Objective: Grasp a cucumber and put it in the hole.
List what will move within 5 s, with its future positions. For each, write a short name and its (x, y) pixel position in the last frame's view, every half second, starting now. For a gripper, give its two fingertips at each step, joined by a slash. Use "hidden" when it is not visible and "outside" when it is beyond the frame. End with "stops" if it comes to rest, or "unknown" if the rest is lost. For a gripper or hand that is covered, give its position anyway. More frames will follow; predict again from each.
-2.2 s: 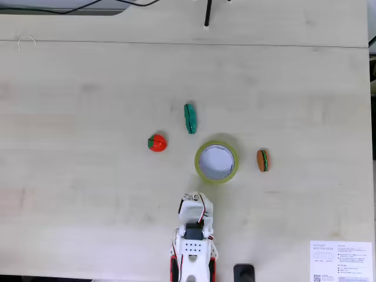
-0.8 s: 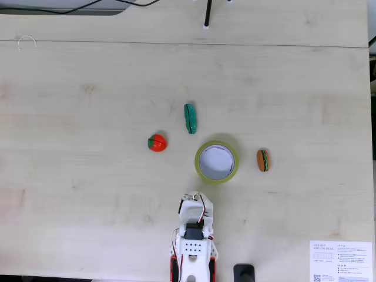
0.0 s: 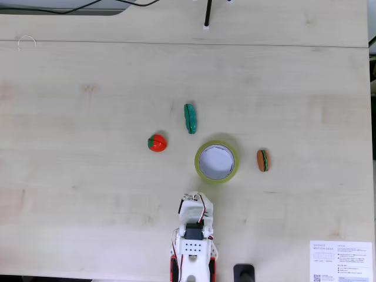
gripper: (201, 195)/(201, 195) (201, 195)/(201, 195) (201, 195)/(201, 195) (201, 196)/(201, 196) (201, 197)/(201, 197) (201, 192)/(201, 192) (202, 182)/(202, 182) (203, 169)/(203, 169) (205, 149)/(204, 149) (195, 136)/(192, 135) (188, 131)/(178, 129)

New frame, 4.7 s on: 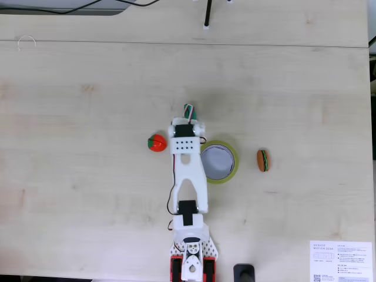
green toy cucumber: (190, 119) (190, 119) (190, 119) (190, 119) (190, 119) (190, 119) (190, 119) (190, 119) (195, 119) hidden (198, 125)
gripper: (191, 132)/(186, 131) (188, 129)/(175, 126) (188, 127)/(170, 123) (194, 122)/(177, 117) (195, 127)/(174, 120) (204, 125)/(182, 122) (203, 122)/(182, 119) (203, 124)/(188, 122) (203, 126)/(196, 125) (203, 128)/(199, 128) (203, 132)/(199, 131)

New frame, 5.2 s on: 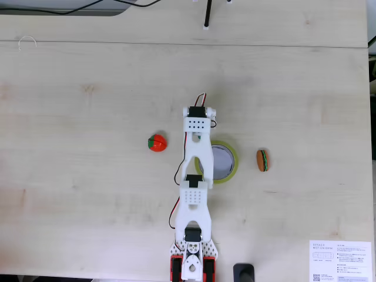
green toy cucumber: (198, 125) (197, 127) (207, 136) (214, 147) (216, 157) (218, 157) hidden hidden (219, 166) stops
gripper: (203, 133)/(200, 132) (203, 135)/(199, 134) (212, 141)/(208, 140) (220, 156)/(216, 154) (218, 166)/(215, 164) (223, 164)/(219, 163) (223, 165)/(209, 159) (222, 169)/(206, 163) (217, 184)/(203, 179) (215, 190)/(202, 185) (216, 187)/(201, 181)

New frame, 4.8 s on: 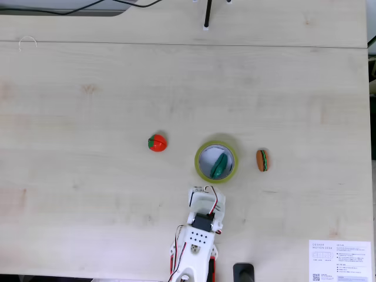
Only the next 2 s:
gripper: (215, 188)/(201, 182) (216, 187)/(202, 182) (215, 189)/(201, 184) (214, 192)/(203, 188) (213, 195)/(204, 191)

